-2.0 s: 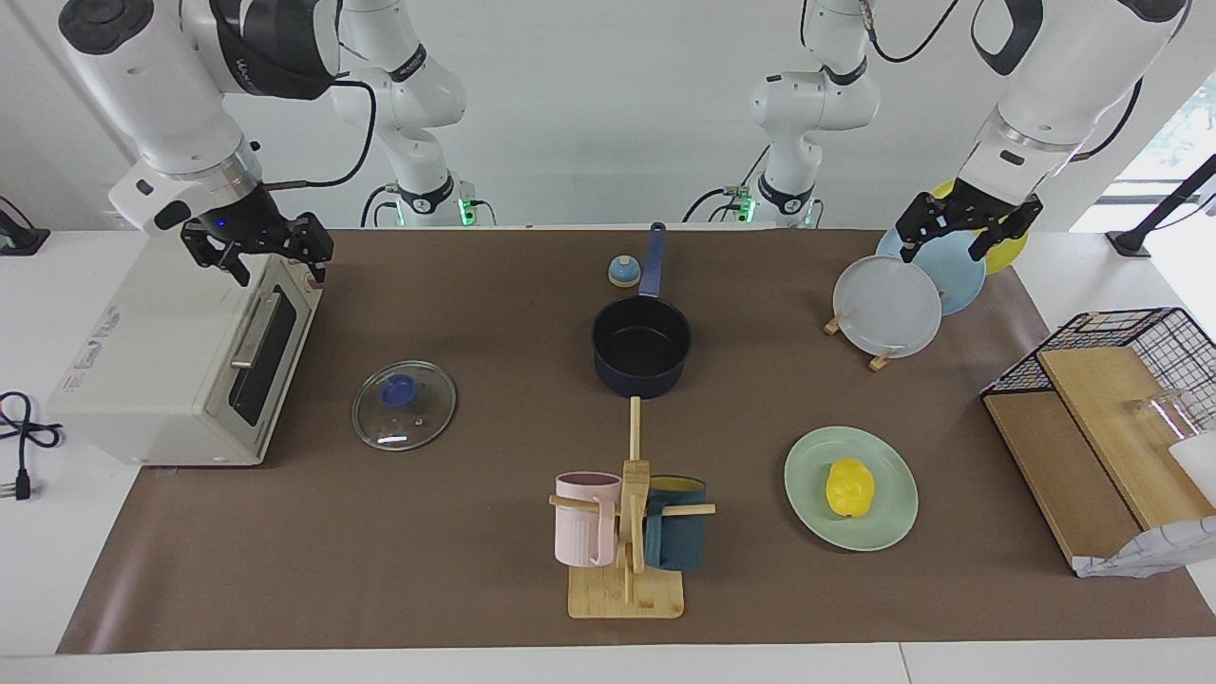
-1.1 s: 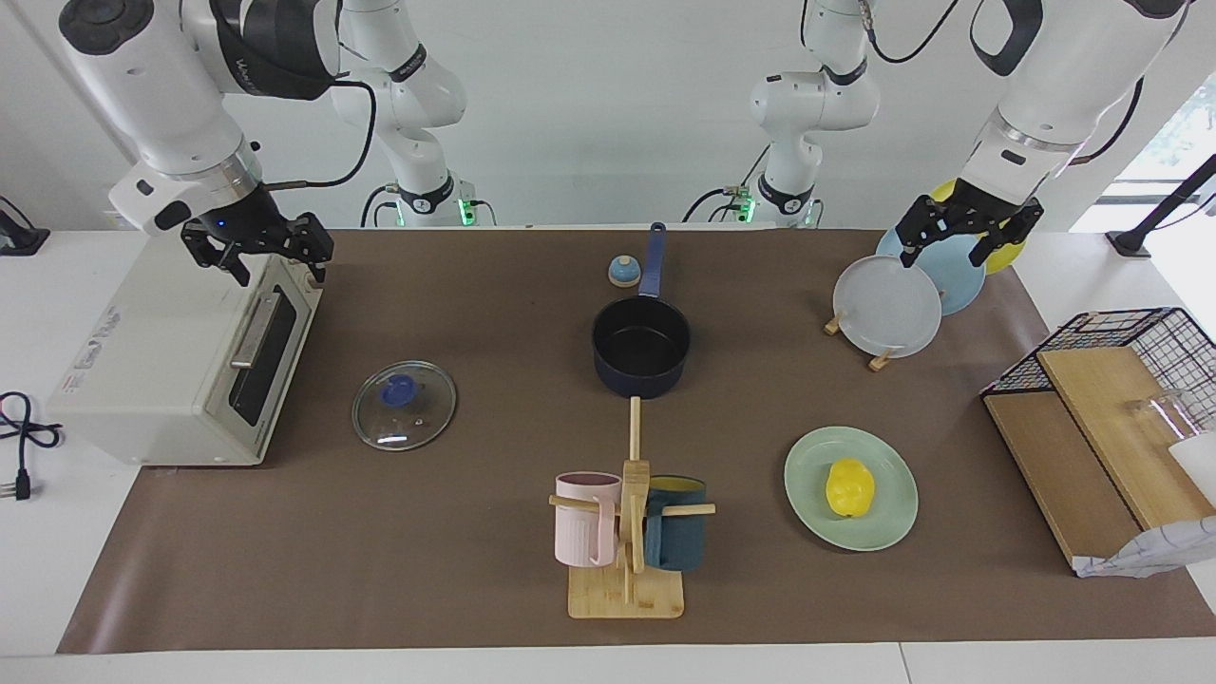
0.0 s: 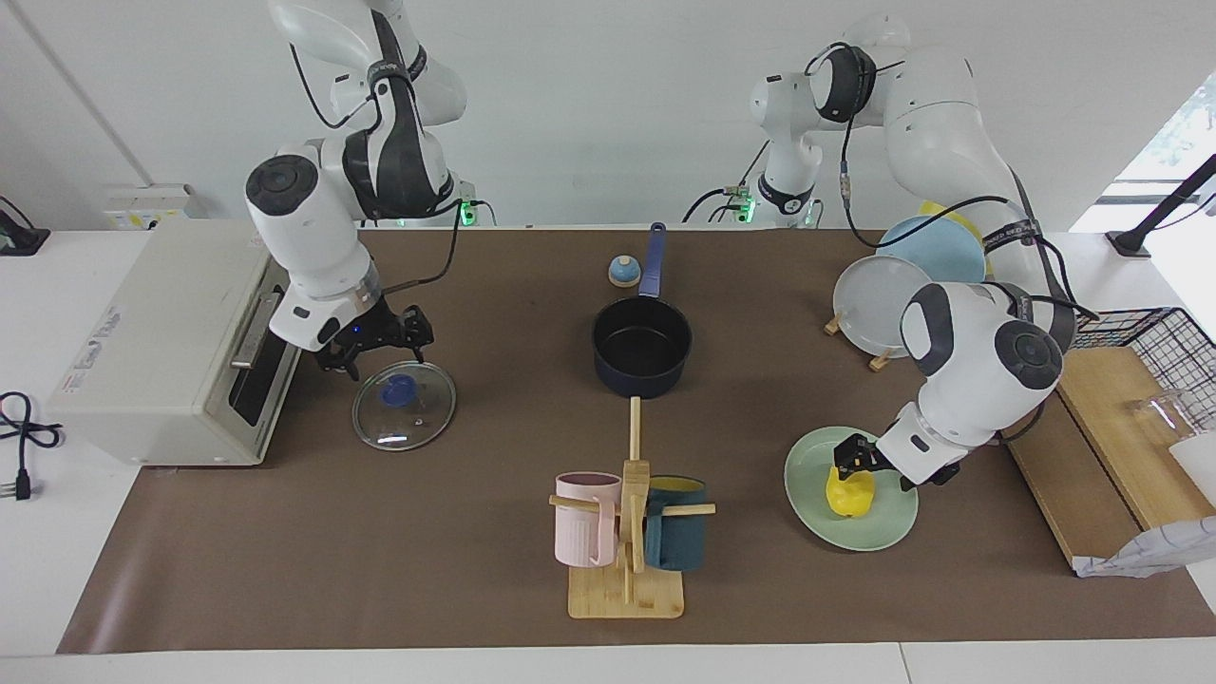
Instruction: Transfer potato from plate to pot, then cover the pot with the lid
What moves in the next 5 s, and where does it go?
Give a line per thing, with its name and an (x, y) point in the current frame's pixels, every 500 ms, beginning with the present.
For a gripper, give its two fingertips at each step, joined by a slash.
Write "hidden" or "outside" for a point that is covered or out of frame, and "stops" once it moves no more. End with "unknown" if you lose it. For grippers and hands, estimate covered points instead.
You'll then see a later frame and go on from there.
yellow potato: (849, 488) (849, 488) (849, 488) (849, 476) (819, 393) (688, 321) (655, 333) (645, 335) stops
glass lid with blue knob: (403, 405) (403, 405) (403, 405) (403, 405) (403, 404) (403, 392) (392, 348) (398, 333) (414, 328) (419, 325) (486, 322)
robot's left gripper: (846, 477)/(903, 487) (833, 487)/(892, 499) (826, 493)/(883, 504) (834, 490)/(873, 497) (803, 379)/(845, 377) (663, 329)/(700, 325) (634, 340)/(669, 338) (624, 343)/(657, 342) (618, 349)/(650, 348) (622, 347)/(671, 344) (755, 295)/(815, 291)
robot's right gripper: (359, 378)/(418, 362) (369, 401)/(423, 387) (374, 399)/(426, 386) (376, 398)/(423, 386) (381, 398)/(419, 388) (383, 387)/(420, 376) (363, 329)/(406, 313) (376, 323)/(419, 309) (390, 317)/(432, 303) (395, 316)/(437, 303) (433, 316)/(475, 304)

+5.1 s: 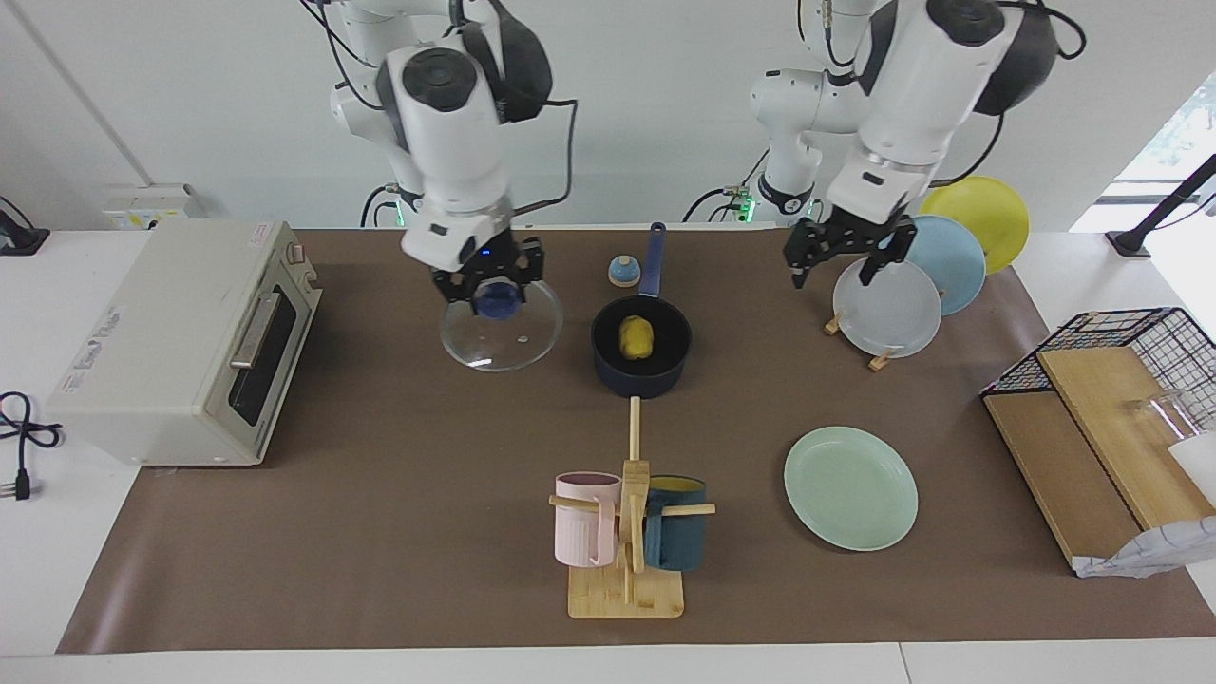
glass lid with blue knob: (502, 321) (643, 324) (647, 336) (646, 344) (645, 343) stops
robot's left gripper: (801, 286)/(863, 283) (915, 278)/(977, 277) (911, 267)/(973, 266) (931, 256)/(995, 254) stops
robot's right gripper: (481, 310)/(522, 299) (627, 311)/(664, 303) (631, 324)/(666, 318) (630, 332)/(665, 326) (630, 331)/(665, 325) (624, 326)/(659, 321) (626, 323)/(661, 318) (627, 324)/(662, 319) (626, 324)/(662, 319) (609, 321)/(664, 315) (504, 300)/(568, 296)

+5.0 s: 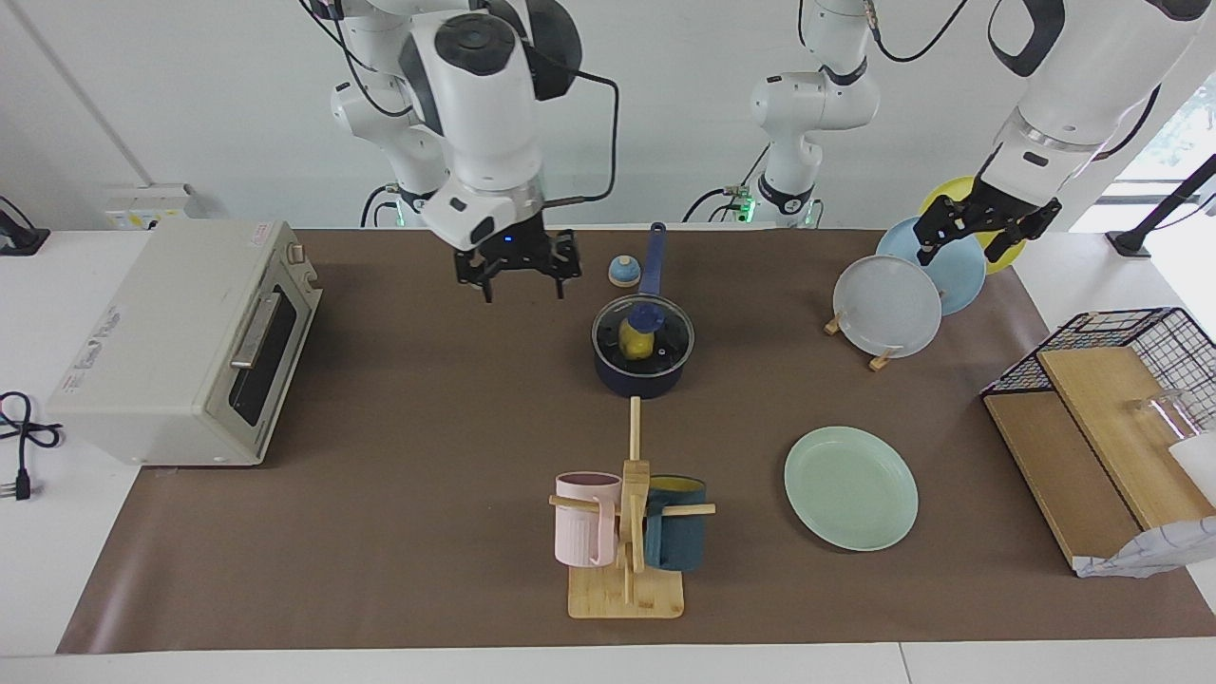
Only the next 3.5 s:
robot's right gripper: (493, 298)/(558, 295) (331, 268)/(400, 270) (316, 255)/(384, 256) (295, 273)/(363, 273) (288, 273)/(356, 274) (283, 273)/(351, 275) stops

